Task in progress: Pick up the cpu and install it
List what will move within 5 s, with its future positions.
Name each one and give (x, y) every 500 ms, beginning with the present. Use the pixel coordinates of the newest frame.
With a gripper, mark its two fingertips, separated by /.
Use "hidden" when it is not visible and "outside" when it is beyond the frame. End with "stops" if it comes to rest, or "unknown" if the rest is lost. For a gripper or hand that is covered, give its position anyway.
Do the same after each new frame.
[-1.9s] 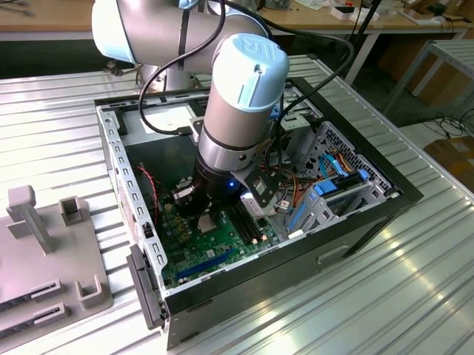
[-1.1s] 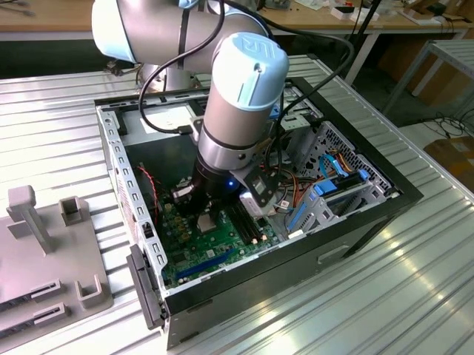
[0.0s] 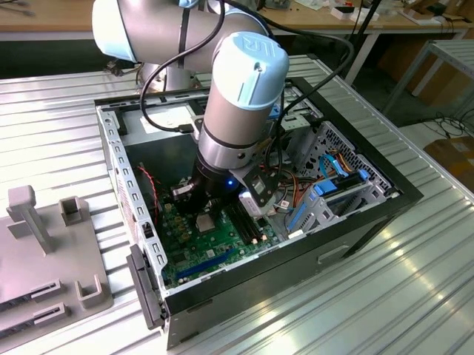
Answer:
gripper: (211, 215)/(194, 220) (214, 214)/(194, 219) (215, 214)/(194, 219) (215, 213)/(194, 218) (215, 211)/(194, 216) (212, 211)/(197, 215) (205, 212)/(205, 212) stops

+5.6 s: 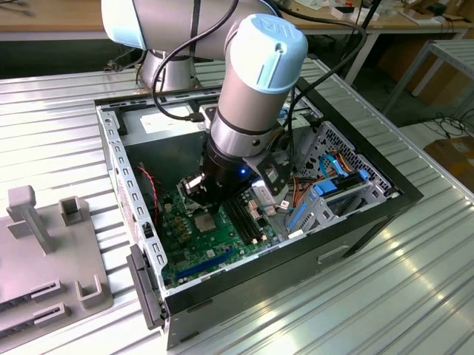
gripper: (211, 210)/(211, 210) (213, 207)/(212, 207) (217, 199)/(216, 199) (217, 200)/(217, 200) (217, 200)/(217, 201) (220, 198)/(220, 199) stops

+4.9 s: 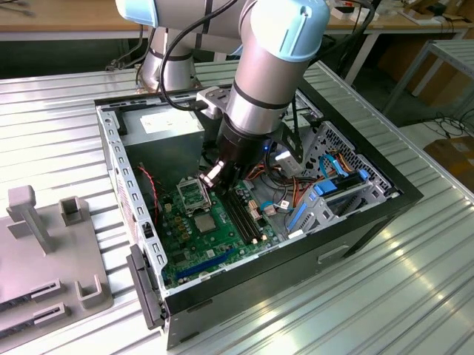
gripper: (221, 197)/(221, 197) (221, 195)/(221, 195) (221, 194)/(221, 194) (218, 187)/(218, 188) (216, 183)/(216, 184) (216, 183)/(216, 183) (216, 183)/(216, 183) (216, 183)/(216, 183) (216, 183)/(216, 183) (214, 182)/(214, 182) (214, 179)/(214, 179)

